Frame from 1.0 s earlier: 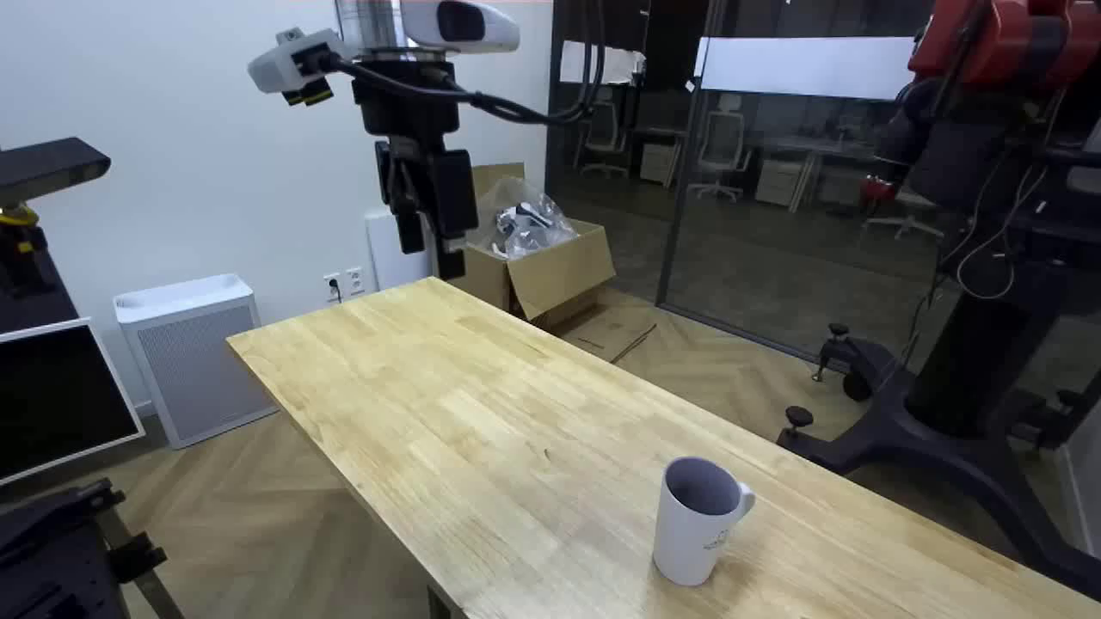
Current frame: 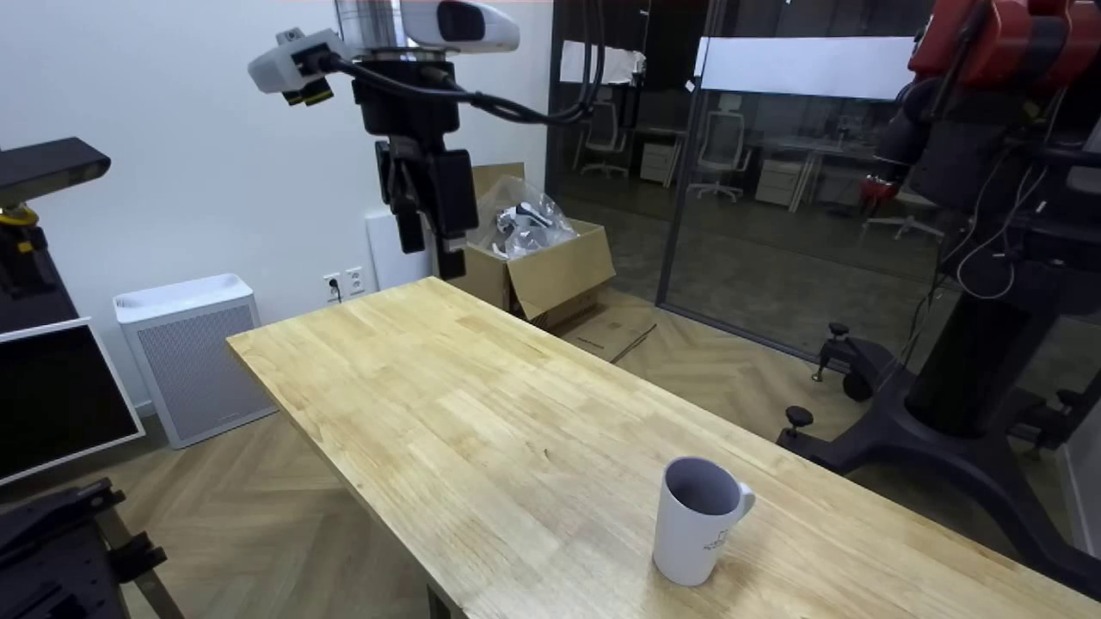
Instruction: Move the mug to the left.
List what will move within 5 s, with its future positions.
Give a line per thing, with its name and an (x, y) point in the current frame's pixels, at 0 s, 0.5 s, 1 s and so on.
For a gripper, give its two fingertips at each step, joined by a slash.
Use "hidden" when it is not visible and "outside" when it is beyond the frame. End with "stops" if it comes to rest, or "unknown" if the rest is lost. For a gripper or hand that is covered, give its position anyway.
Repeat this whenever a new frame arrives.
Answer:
gripper: (454, 273)/(416, 249) (455, 273)/(417, 250) (548, 310)/(478, 282) (630, 353)/(538, 322) (734, 335)/(642, 312) (709, 410)/(638, 374) (707, 421)/(637, 385) (701, 461)/(634, 423) (703, 493)/(637, 452) (687, 496)/(649, 472) (670, 485)/(663, 480)

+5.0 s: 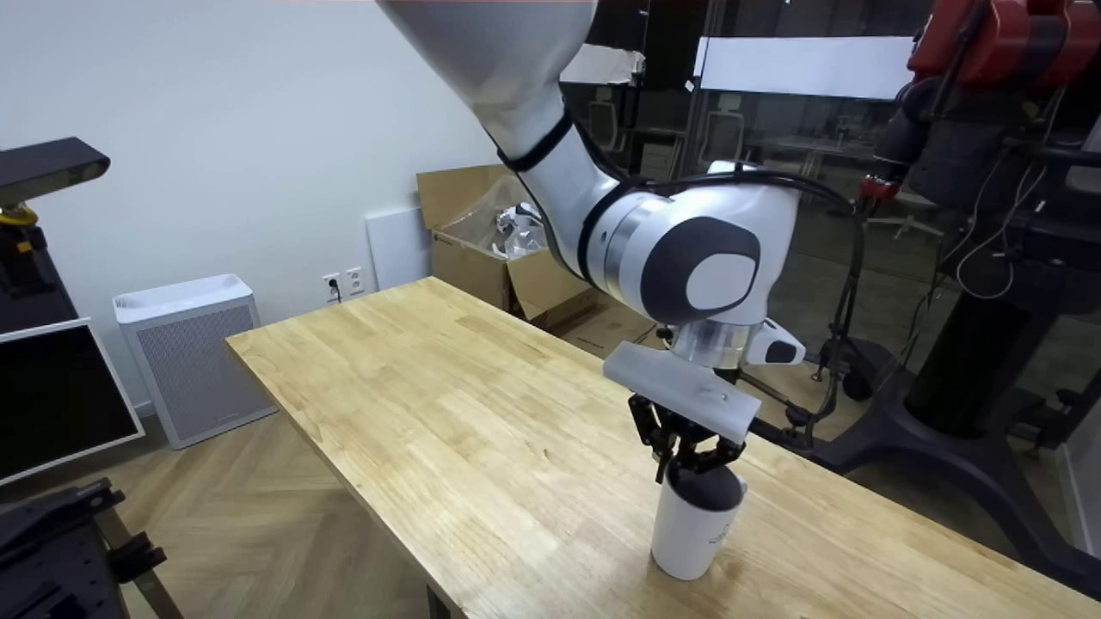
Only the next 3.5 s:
white mug: (695, 518) (677, 507) (638, 451) (620, 441) (602, 432) (594, 429) stops
gripper: (670, 485)/(663, 480) (656, 474)/(649, 471) (616, 421)/(610, 419) (579, 394)/(574, 391) (575, 398)/(570, 396) (576, 401)/(571, 398) (595, 397)/(566, 383) (605, 381)/(558, 360)

